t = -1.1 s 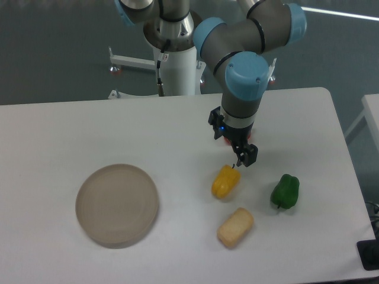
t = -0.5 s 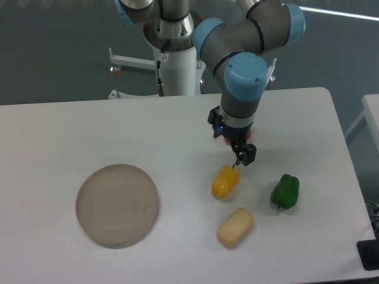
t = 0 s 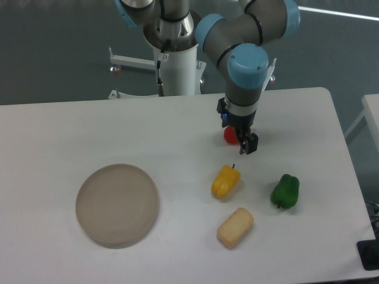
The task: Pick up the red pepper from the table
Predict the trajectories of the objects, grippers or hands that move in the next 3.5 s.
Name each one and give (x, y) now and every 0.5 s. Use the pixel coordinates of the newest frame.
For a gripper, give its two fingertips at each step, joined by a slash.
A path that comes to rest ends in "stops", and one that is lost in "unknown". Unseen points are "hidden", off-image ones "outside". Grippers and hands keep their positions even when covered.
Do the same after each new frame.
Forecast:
red pepper: (237, 132) (237, 132) (237, 132) (237, 132) (237, 132) (246, 131) (247, 143) (248, 154)
gripper: (243, 152)/(226, 127) (250, 137)/(236, 113) (246, 137)/(232, 114) (239, 141)/(227, 117) (234, 140)/(227, 125) (242, 138)/(237, 131) (245, 150)/(237, 142) (245, 164)/(236, 156)

